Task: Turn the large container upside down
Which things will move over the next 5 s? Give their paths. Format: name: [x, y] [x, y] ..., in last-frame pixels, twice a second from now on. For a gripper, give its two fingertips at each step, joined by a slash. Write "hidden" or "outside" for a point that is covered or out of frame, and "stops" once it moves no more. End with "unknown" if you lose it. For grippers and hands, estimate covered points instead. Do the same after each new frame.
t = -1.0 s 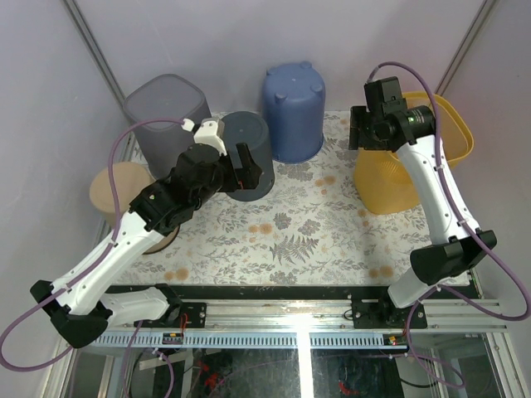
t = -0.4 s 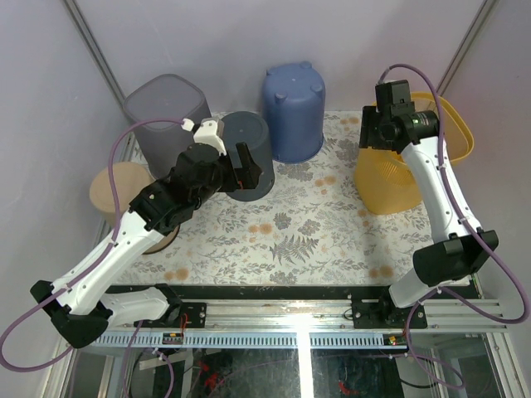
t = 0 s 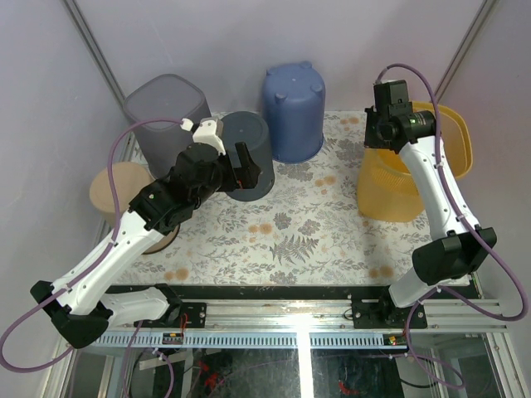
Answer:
large yellow bin: [411, 163] [375, 162] [337, 162] [319, 179] [316, 184] [318, 186] [322, 189] stops
robot's left gripper: [226, 170]/[258, 168] [225, 170]/[257, 167] [228, 173]/[259, 168] [238, 178]/[268, 173] [247, 179]/[276, 174] [259, 172]/[287, 169] [270, 182]/[296, 180] [269, 193]/[298, 191] [268, 181]/[296, 179] stops
robot's right gripper: [372, 143]/[372, 143] [358, 134]/[358, 134] [350, 142]/[350, 142] [355, 160]/[358, 163] [354, 168]/[363, 175] [359, 170]/[369, 177] [362, 169]/[375, 175] [359, 169]/[373, 175] [363, 174]/[380, 180] [360, 180]/[378, 184] [355, 181]/[374, 186]

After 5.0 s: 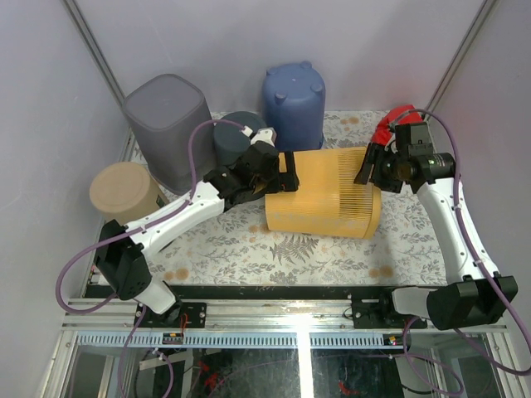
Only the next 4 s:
large yellow bin: [324, 192] [320, 192] [316, 192] [316, 191] [315, 187] [311, 187] [316, 183] [320, 179] [321, 177]
robot's left gripper: [269, 183]/[298, 181] [264, 176]/[295, 175] [266, 170]/[298, 171] [276, 158]/[309, 163] [291, 146]/[326, 153] [337, 164]/[370, 175] [334, 165]/[367, 176] [290, 157]/[324, 166] [256, 178]/[289, 185]
robot's right gripper: [355, 181]/[373, 186] [351, 180]/[369, 186] [349, 188]/[366, 195] [354, 194]/[369, 202] [349, 204]/[361, 214] [333, 227]/[344, 234] [332, 227]/[345, 234] [334, 213]/[353, 220] [340, 204]/[362, 211]

